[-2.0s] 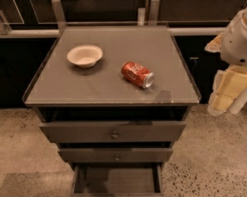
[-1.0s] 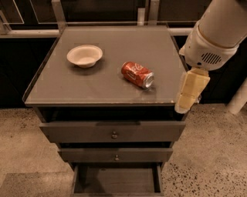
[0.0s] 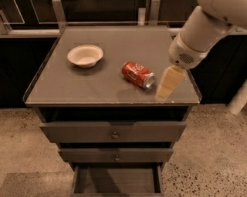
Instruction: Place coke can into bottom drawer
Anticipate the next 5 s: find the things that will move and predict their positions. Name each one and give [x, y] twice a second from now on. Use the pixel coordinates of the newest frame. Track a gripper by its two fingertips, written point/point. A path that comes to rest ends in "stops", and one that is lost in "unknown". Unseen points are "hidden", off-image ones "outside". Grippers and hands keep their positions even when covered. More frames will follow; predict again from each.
red coke can: [138, 75] [138, 75] [138, 75] [138, 74] [137, 74] [136, 74] [135, 74] [135, 74] [135, 73] [140, 76] [140, 80]
robot gripper: [160, 100]/[170, 57] [152, 96]/[164, 56] [143, 92]/[158, 55] [136, 90]/[152, 56] [130, 91]/[146, 62] [127, 92]/[141, 66] [127, 89]/[140, 69] [127, 89]/[140, 69] [128, 88]/[140, 68] [131, 89]/[142, 71] [130, 93]/[141, 75]

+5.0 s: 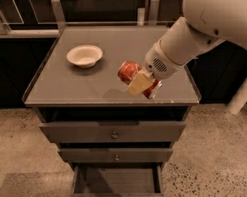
red coke can: [140, 80] [142, 85] [144, 99] [161, 121] [177, 142] [179, 154] [179, 155] [176, 167] [170, 177] [166, 178] [166, 179]
robot gripper: [130, 93]/[141, 75] [131, 98]/[142, 80] [132, 112]/[143, 94] [148, 134]/[158, 116] [163, 152]/[172, 136] [165, 161]/[174, 147] [166, 162]/[174, 149] [163, 172]/[169, 161] [159, 178]/[164, 171] [155, 179]/[161, 173] [155, 180]/[160, 174]

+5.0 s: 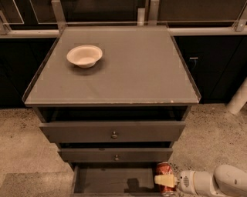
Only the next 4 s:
red coke can: [166, 179] [162, 180] [156, 182] [154, 183] [152, 185] [145, 187] [141, 186] stops
robot gripper: [155, 180]/[160, 174] [152, 179]/[156, 174] [148, 181]/[152, 176] [146, 182]/[150, 178] [144, 184]/[148, 179] [137, 186]/[141, 182] [134, 184]/[137, 180] stops

